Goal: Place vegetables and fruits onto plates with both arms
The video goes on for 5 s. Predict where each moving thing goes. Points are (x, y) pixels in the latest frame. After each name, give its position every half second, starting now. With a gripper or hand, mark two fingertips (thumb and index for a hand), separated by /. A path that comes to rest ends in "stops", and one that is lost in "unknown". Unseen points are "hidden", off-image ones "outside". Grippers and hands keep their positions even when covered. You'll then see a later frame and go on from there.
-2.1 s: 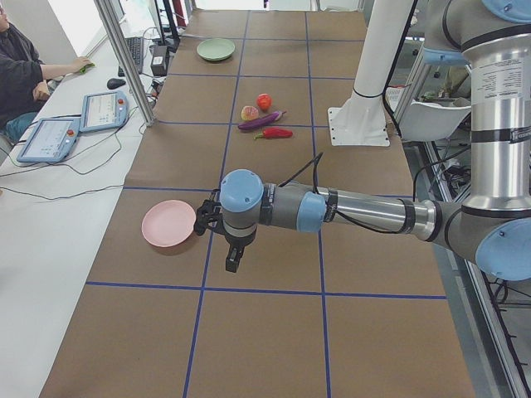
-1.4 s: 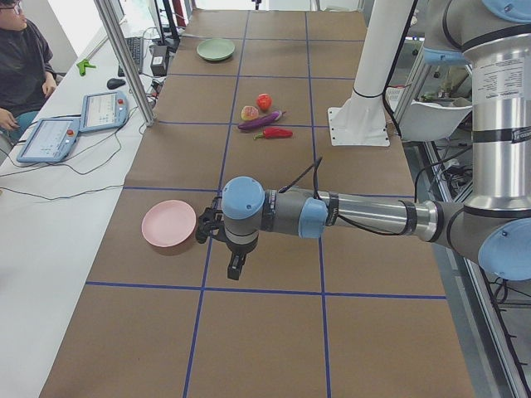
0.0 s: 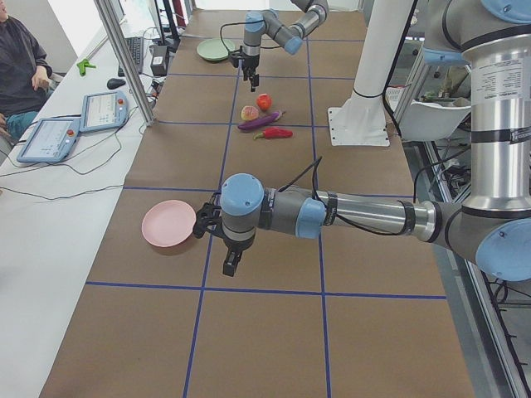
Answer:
red round fruit: (264, 101) (264, 101) (256, 91) (243, 76) (231, 60) (225, 52) (224, 51) stops
hand (person's right) on the left: (5, 124)/(7, 131) (3, 124)/(5, 130) (9, 118)/(11, 124) (20, 109)/(23, 114) (30, 99)/(35, 105) outside outside outside outside outside outside
hand (person's left) on the right: (35, 87)/(42, 88) (34, 88)/(41, 88) (38, 89)/(44, 88) (43, 88)/(49, 87) (49, 88)/(55, 86) (52, 87)/(58, 85) (54, 87)/(59, 85) stops
robot's right gripper: (256, 96)/(249, 86) (264, 102)/(257, 91) (271, 108)/(263, 96) (266, 104)/(261, 95) (241, 72)/(237, 64) (223, 51)/(221, 46) (226, 50)/(224, 44) (220, 48)/(219, 41) (216, 64)/(215, 56) (221, 92)/(220, 82) (231, 108)/(232, 96)

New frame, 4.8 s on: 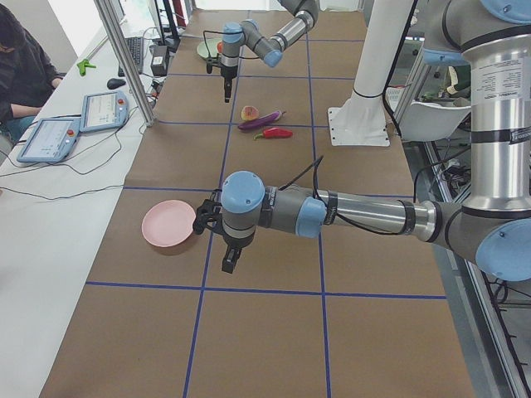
yellow-pink peach: (250, 114) (250, 114) (250, 114) (249, 113) (240, 99) (224, 76) (208, 53) (208, 48) stops
robot's left gripper: (231, 267)/(242, 239) (231, 267)/(242, 239) (231, 268)/(243, 239) (230, 266)/(242, 238) (230, 266)/(242, 238) (230, 266)/(242, 238) (230, 265)/(242, 237) (231, 263)/(243, 235) (230, 259)/(243, 232) (226, 251)/(240, 224) (220, 235)/(231, 208)
robot's right gripper: (227, 103)/(227, 92) (237, 113)/(238, 101) (243, 117)/(244, 104) (249, 121)/(249, 107) (244, 115)/(244, 104) (219, 80)/(218, 71) (206, 55)/(204, 48) (208, 51)/(207, 44) (209, 40)/(209, 32) (223, 22)/(224, 15) (248, 9)/(249, 3)

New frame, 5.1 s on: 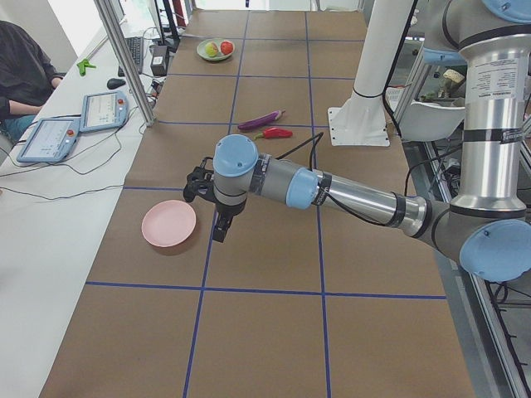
red chili pepper: (275, 133) (275, 133) (275, 133) (275, 133) (275, 133) (275, 133) (275, 134) (274, 134) (273, 135) (244, 145) (206, 157)
hand (person's left) on the right: (56, 85)/(61, 84) (56, 85)/(61, 84) (56, 85)/(61, 84) (56, 85)/(61, 84) (56, 85)/(61, 84) (56, 85)/(61, 84) (56, 85)/(61, 84) (55, 85)/(60, 85) (54, 85)/(59, 85) (37, 95)/(40, 98) (15, 107)/(16, 114)
robot's left gripper: (219, 227)/(228, 199) (217, 182)/(225, 158) (234, 146)/(240, 126) (257, 134)/(260, 119) (265, 133)/(267, 119) (268, 135)/(270, 122) (271, 138)/(272, 126) (273, 139)/(274, 130) (273, 138)/(273, 134) (260, 136)/(261, 132) (213, 144)/(216, 139)
robot's right gripper: (254, 8)/(255, 2) (262, 6)/outside stops

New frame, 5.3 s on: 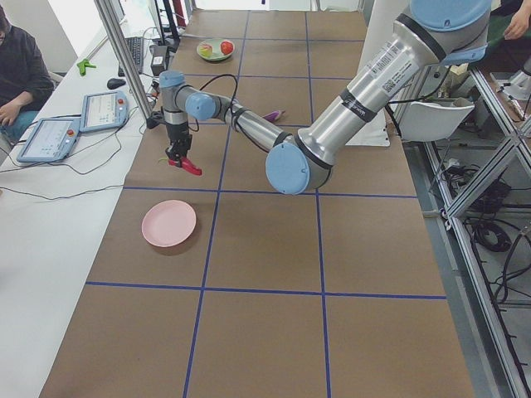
red chili pepper: (183, 165) (177, 186) (171, 207) (166, 223) stops
purple eggplant: (261, 121) (261, 121) (261, 121) (261, 121) (261, 121) (261, 121) (247, 126) (221, 135) (195, 149) (175, 196) (176, 212)
hand (person's right) on the left: outside outside outside (4, 119)/(6, 124) (3, 119)/(6, 124) (3, 120)/(6, 125) (22, 110)/(25, 115) (57, 89)/(63, 94) (90, 72)/(99, 76) (110, 77)/(119, 80) (115, 77)/(124, 81)
hand (person's left) on the right: (1, 114)/(2, 124) (1, 113)/(2, 121) (1, 111)/(3, 119) (1, 110)/(3, 117) (1, 110)/(3, 116) (1, 109)/(2, 117) (18, 101)/(21, 107) (51, 85)/(57, 87) (79, 69)/(86, 69) (63, 53)/(65, 59) (52, 23)/(53, 26)
robot's left gripper: (181, 167)/(185, 163) (157, 206)/(163, 202) (156, 217)/(168, 206) (178, 172)/(186, 156) (228, 132)/(225, 118) (254, 130)/(249, 119) (257, 128)/(254, 122) (238, 123)/(239, 118) (178, 153)/(184, 149) (152, 207)/(159, 203) (163, 215)/(170, 211)

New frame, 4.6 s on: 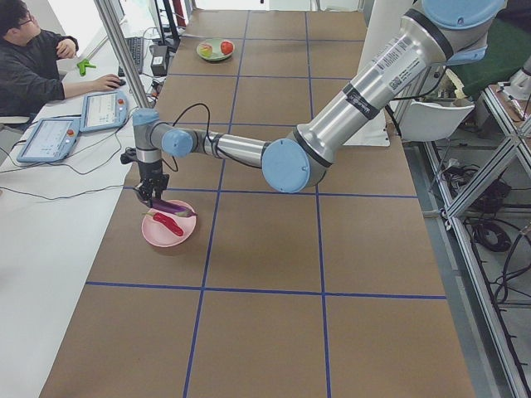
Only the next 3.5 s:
purple eggplant: (170, 207) (179, 213) (180, 217) (177, 220) stops
hand (person's left) on the right: (60, 49)/(60, 56) (49, 15)/(51, 16) (49, 7)/(49, 4) (54, 14)/(49, 9) (57, 20)/(50, 13) stops
robot's left gripper: (154, 214)/(162, 210) (165, 214)/(172, 210) (160, 211)/(178, 199) (153, 204)/(168, 187) (151, 239)/(167, 215) (176, 283)/(189, 253) (198, 285)/(208, 254) (228, 286)/(236, 254)

